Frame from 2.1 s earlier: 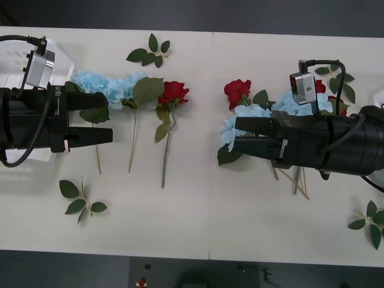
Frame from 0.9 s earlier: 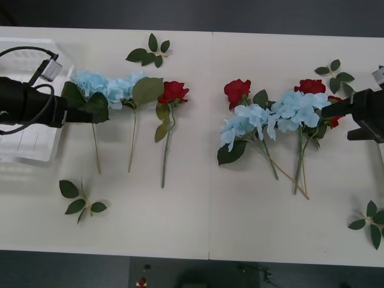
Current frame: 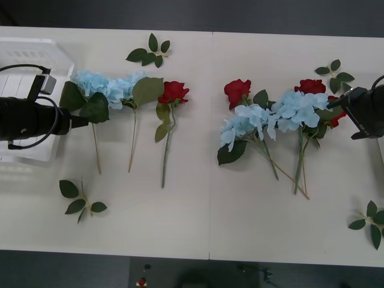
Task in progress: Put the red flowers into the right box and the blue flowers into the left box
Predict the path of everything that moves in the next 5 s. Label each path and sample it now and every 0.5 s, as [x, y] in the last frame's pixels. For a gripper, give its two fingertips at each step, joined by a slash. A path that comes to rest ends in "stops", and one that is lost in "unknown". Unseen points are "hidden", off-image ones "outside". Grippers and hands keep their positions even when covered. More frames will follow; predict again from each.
blue hydrangea: [89, 107] [89, 107] [89, 107] [89, 106] [89, 106] [94, 105] [82, 86] [40, 52] hidden [11, 102] [11, 102]
blue hydrangea: [134, 103] [134, 103] [134, 103] [134, 103] [134, 103] [138, 105] [142, 108] stops
red rose: [321, 133] [321, 133] [321, 133] [322, 133] [328, 124] [349, 103] [369, 89] hidden hidden hidden hidden
robot's left gripper: [86, 121]/[62, 117] [93, 127]/[67, 121] [101, 130]/[74, 121] [102, 120]/[73, 115] [108, 128]/[80, 123] [103, 128]/[92, 127] [96, 110]/[96, 110] outside outside [24, 115]/outside [134, 132]/[106, 120]
robot's right gripper: [331, 108]/[352, 135] [328, 118]/[350, 143] [305, 129]/[328, 148] [309, 136]/[316, 142] [312, 134]/[313, 134] [339, 113]/[339, 113] outside outside outside outside [347, 134]/[374, 149]

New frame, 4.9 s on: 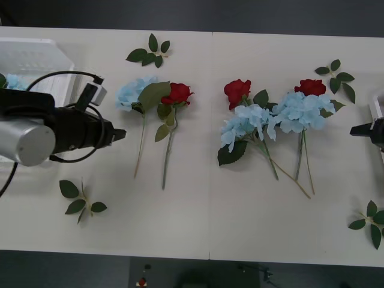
blue hydrangea: [11, 102] [11, 102] [11, 102] [11, 102] [11, 102] [11, 102] [12, 104] [14, 109] stops
blue hydrangea: [142, 107] [142, 107] [147, 102] [152, 97] [110, 55] [12, 30] [12, 83] [23, 84] stops
red rose: [172, 119] [172, 119] [179, 121] [187, 122] [190, 123] stops
red rose: [307, 113] [307, 113] [303, 112] [299, 112] [298, 112] [300, 113] [303, 110] [317, 101] [317, 101] [316, 101] [314, 99]
blue hydrangea: [304, 122] [304, 122] [294, 121] [284, 120] [280, 119] [279, 119] [284, 114] [303, 107] [303, 107] [303, 107] [299, 105]
robot's left gripper: [122, 132]/[94, 120] [148, 130]/[122, 116] [158, 137]/[135, 123] [153, 128]/[152, 127] [113, 74]/[113, 74] outside outside [60, 99]/[24, 84] [136, 113]/[111, 92] [185, 138]/[163, 120] [210, 131]/[187, 111]
robot's right gripper: [354, 133]/[381, 148] [331, 129]/[358, 144] [316, 112]/[342, 127] [292, 111]/[317, 126] [291, 114]/[310, 124] [299, 118]/[299, 119] [312, 108]/[312, 108] [346, 91]/[347, 92] [336, 94]/[366, 107] [299, 120]/[329, 128] [290, 120]/[310, 122]

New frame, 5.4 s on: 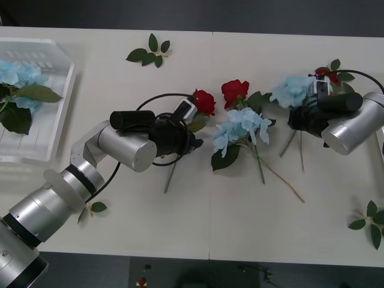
red rose: [191, 124] [190, 124] [160, 128] [133, 148] [133, 148] [133, 148] [134, 148] [136, 127] [114, 82] [95, 61] [134, 62]
blue hydrangea: [296, 103] [306, 91] [318, 128] [310, 151] [309, 147] stops
green leaf sprig: [82, 201] [82, 201] [82, 201] [82, 201] [82, 201] [82, 201] [82, 201] [85, 205] stops
robot's left gripper: [201, 141]/[180, 123] [188, 136]/[185, 134] [152, 136]/[151, 136] [130, 157]/[118, 147] [146, 149]/[123, 131] [156, 148]/[133, 132] [147, 144]/[141, 140] [148, 132]/[147, 132] [126, 79]/[125, 79] [97, 57]/[97, 56] [145, 64]/[145, 63]
robot's right gripper: [299, 119]/[299, 119] [305, 112]/[305, 112] [317, 149]/[317, 149] [308, 159]/[324, 161] [332, 111]/[359, 126] [318, 91]/[336, 114] [320, 88]/[343, 108] [307, 93]/[333, 109] [300, 102]/[326, 116] [308, 105]/[315, 108] [311, 106]/[312, 107]

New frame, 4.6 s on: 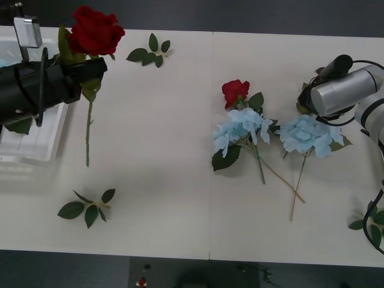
red rose: [92, 59] [144, 62] [170, 64] [183, 68] [189, 72] [190, 73] [191, 71] [209, 66] [223, 67] [227, 68] [228, 68]
red rose: [313, 103] [312, 103] [366, 68] hidden hidden hidden hidden hidden hidden hidden hidden
blue hydrangea: [310, 146] [308, 144] [341, 155] [348, 157] stops
robot's left gripper: [103, 62]/[103, 62] [156, 62]/[156, 62] [185, 61]/[185, 61] [192, 62]/[192, 62] [202, 73]/[201, 73] [201, 72]/[201, 72] [202, 70]/[202, 70] [220, 65]/[220, 65] [240, 62]/[240, 62] [240, 67]/[240, 67] [240, 67]/[240, 67]
robot's right gripper: [311, 106]/[314, 107] [311, 103]/[311, 104] [370, 76]/[370, 76] outside outside outside [380, 139]/outside [273, 173]/[287, 145] [218, 154]/[234, 134] [205, 150]/[216, 137] [210, 141]/[210, 141]

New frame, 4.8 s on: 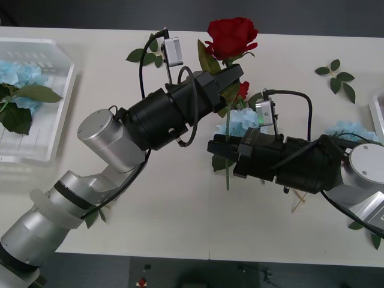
blue hydrangea: [349, 157] [349, 157] [349, 157] [349, 157] [349, 157] [349, 157] [349, 157] [349, 157] [347, 158] [343, 158] [337, 156]
robot's left gripper: [240, 67]/[240, 67] [234, 69]/[226, 69] [147, 94]/[144, 81] [72, 110]/[68, 87] [126, 142]/[114, 117] [157, 151]/[140, 124] [148, 149]/[134, 124] [133, 139]/[123, 116] [132, 134]/[124, 113] [132, 141]/[125, 116] [131, 133]/[125, 111]
robot's right gripper: [208, 143]/[212, 139] [210, 141]/[210, 141] [237, 132]/[237, 132] outside outside outside outside [333, 158]/[359, 179] [313, 167]/[337, 194] [302, 161]/[327, 184] [307, 163]/[315, 170]

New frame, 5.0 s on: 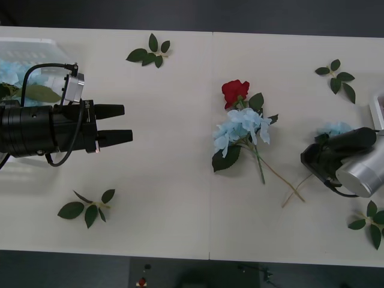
blue hydrangea: [337, 156] [325, 151] [329, 90] [276, 86] [232, 80] [218, 76] [217, 76] [216, 77] [199, 70] [123, 38] hidden
robot's left gripper: [131, 133]/[125, 111] [131, 133]/[125, 111] [131, 134]/[125, 111] [155, 137]/[147, 114] [179, 158]/[170, 137] [210, 176]/[198, 153] [231, 175]/[217, 150] [229, 163]/[226, 158] [233, 157]/[233, 157] [159, 125]/[159, 125] [1, 81]/[1, 81]
robot's right gripper: [307, 163]/[315, 170] [302, 166]/[303, 166] [317, 125]/[318, 125] [267, 129]/[267, 129] [219, 119]/[219, 119] [212, 118]/[212, 118] [212, 118]/[212, 118] [212, 118]/[212, 118] [209, 122]/[214, 113] [214, 124]/[227, 111] [302, 161]/[324, 142]

